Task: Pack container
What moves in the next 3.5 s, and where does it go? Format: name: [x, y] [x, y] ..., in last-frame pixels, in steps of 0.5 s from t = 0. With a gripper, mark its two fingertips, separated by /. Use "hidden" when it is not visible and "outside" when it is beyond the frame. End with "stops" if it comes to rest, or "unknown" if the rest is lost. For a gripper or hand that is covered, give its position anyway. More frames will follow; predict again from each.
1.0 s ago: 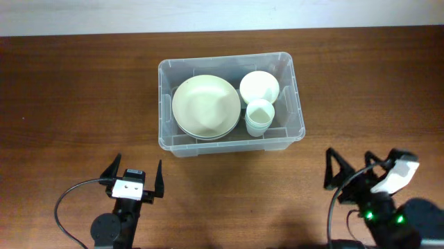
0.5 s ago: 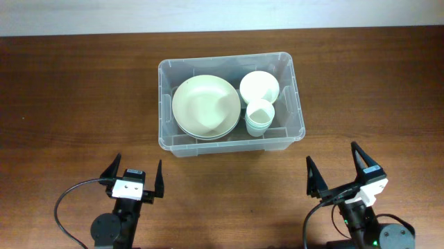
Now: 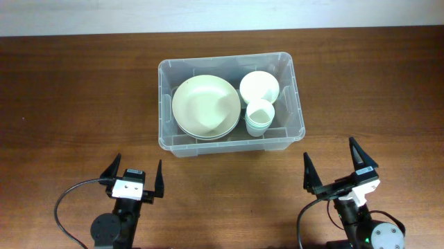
robot's right gripper: [306, 153]/[346, 140] [302, 153]/[341, 140] [306, 150]/[345, 141] [302, 154]/[338, 146] [306, 155]/[342, 149] stops

